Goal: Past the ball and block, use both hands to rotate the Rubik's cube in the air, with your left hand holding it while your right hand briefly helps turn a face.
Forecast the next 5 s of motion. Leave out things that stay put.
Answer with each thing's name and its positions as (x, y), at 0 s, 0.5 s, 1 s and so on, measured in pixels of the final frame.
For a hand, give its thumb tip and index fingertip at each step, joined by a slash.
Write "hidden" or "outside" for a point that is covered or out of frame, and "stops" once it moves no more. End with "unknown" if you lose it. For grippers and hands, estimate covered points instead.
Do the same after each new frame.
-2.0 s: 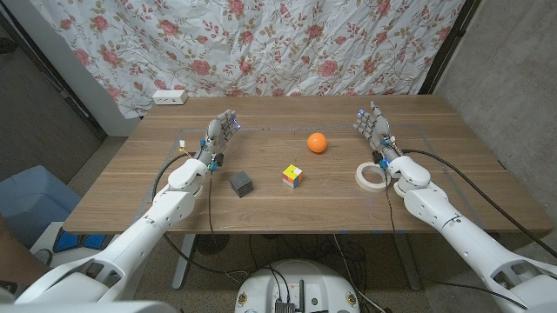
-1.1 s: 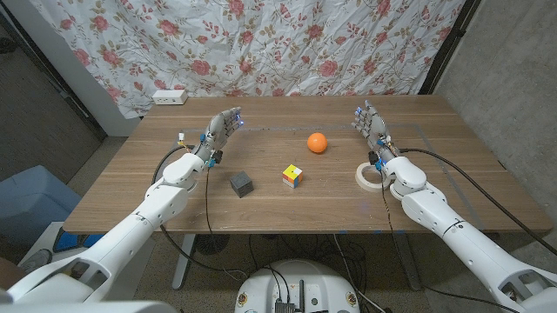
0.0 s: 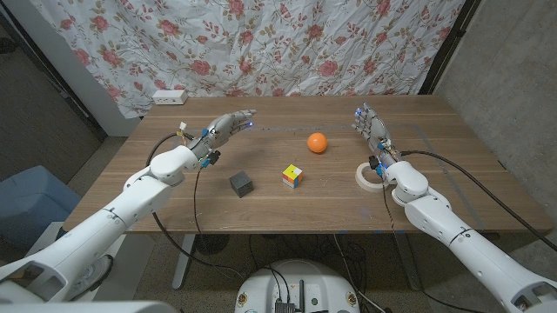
left robot hand: (248, 115)/(256, 110) (258, 120)/(265, 113) (270, 129)/(276, 119) (277, 136)/(284, 125) (281, 145)/(289, 131) (282, 153)/(291, 138) (283, 164)/(294, 147) (284, 169)/(298, 152) (286, 173)/(300, 155) (289, 178)/(301, 159) (289, 180)/(303, 161)
right robot hand: (365, 103)/(358, 110) (365, 104)/(357, 111) (368, 106)/(360, 112) (370, 108)/(363, 113) (373, 108)/(366, 113) (376, 110)/(368, 115) (380, 112)/(371, 117) (383, 113)/(374, 118) stops

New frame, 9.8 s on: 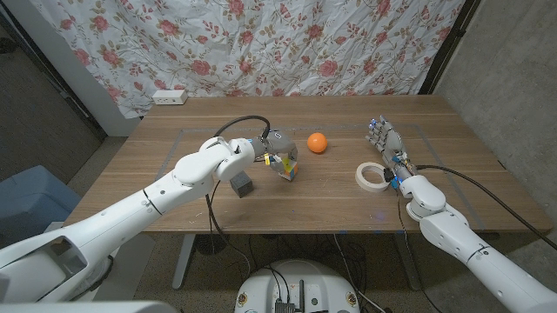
small Rubik's cube: (288, 170) (286, 165) (285, 160) (283, 154) (284, 149) (288, 143) (294, 138) (299, 136) (304, 134) (307, 131) (308, 128)
left robot hand: (284, 173)/(294, 163) (283, 169)/(292, 158) (281, 164)/(289, 152) (279, 158)/(285, 145) (278, 151)/(283, 139) (282, 146)/(286, 132) (287, 143)/(291, 130) (295, 142)/(296, 128) (302, 141)/(300, 126) (305, 138)/(301, 123) (307, 135)/(301, 121)
right robot hand: (381, 116)/(372, 120) (379, 113)/(371, 117) (377, 111)/(369, 115) (373, 108)/(367, 112) (367, 104)/(363, 108) (363, 102)/(359, 105) (361, 100)/(357, 104) (359, 100)/(355, 103) (357, 101)/(354, 103) (352, 105)/(352, 103) (345, 107)/(350, 100)

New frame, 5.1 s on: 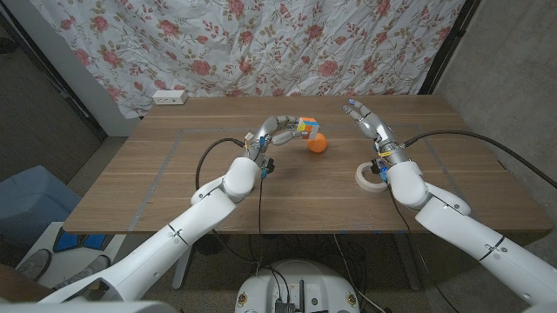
right robot hand: (344, 107)/(349, 100) (339, 108)/(346, 97) (335, 111)/(343, 99) (331, 115)/(339, 100) (326, 119)/(334, 102) (320, 123)/(327, 106) (317, 125)/(324, 108) (313, 127)/(321, 111) (311, 129)/(318, 113) stops

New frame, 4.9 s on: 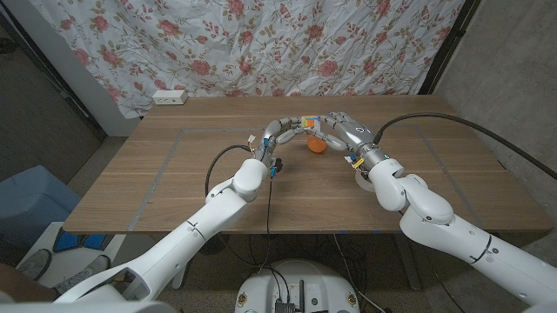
right robot hand: (309, 130)/(317, 117) (309, 130)/(317, 117) (308, 131)/(316, 118) (307, 131)/(315, 119) (307, 132)/(314, 120) (307, 135)/(313, 122) (307, 137)/(312, 125) (307, 139)/(312, 127) (308, 140)/(313, 128) (309, 141)/(313, 129) (310, 143)/(314, 132)

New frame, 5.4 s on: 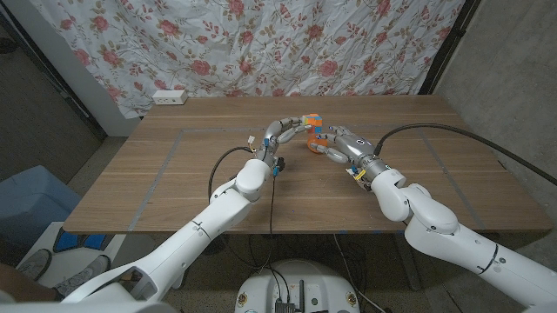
small Rubik's cube: (312, 123) (311, 126) (308, 129) (303, 131) (297, 134) (292, 138) (287, 142) (282, 146) (281, 151) (279, 156) (278, 159)
left robot hand: (311, 126)/(304, 119) (308, 128)/(302, 120) (305, 131)/(299, 122) (299, 134)/(296, 123) (293, 136)/(292, 125) (287, 140)/(289, 128) (282, 144)/(285, 133) (277, 148)/(282, 137) (274, 152)/(280, 142) (273, 158)/(280, 147) (272, 160)/(280, 150)
right robot hand: (311, 144)/(316, 136) (315, 141)/(319, 132) (319, 134)/(323, 126) (328, 125)/(330, 119) (336, 117)/(337, 111) (346, 111)/(345, 107) (356, 105)/(353, 104) (366, 100)/(361, 101) (375, 98)/(367, 100) (380, 99)/(371, 101) (380, 101)/(371, 103)

